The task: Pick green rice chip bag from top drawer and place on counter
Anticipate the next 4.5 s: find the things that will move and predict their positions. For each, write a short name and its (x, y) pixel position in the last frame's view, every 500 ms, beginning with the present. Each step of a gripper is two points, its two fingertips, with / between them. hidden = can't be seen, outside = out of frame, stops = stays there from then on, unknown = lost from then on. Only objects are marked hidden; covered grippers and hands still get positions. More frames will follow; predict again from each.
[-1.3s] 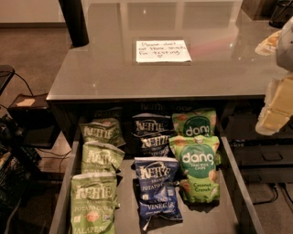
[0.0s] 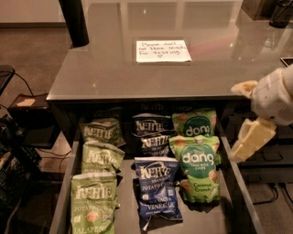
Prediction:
green Dang rice chip bag: (197, 168) (197, 168) (197, 168) (197, 168) (197, 168) (197, 168) (197, 168) (198, 169) (200, 167) (202, 164)
robot gripper with yellow fingers: (232, 90)/(234, 159) (219, 105)/(218, 172) (205, 117)/(210, 178) (196, 122)/(206, 180) (187, 127)/(201, 181) (186, 129)/(204, 180) (188, 131)/(206, 179) (193, 139)/(206, 175) (198, 142)/(206, 168) (203, 142)/(207, 161)

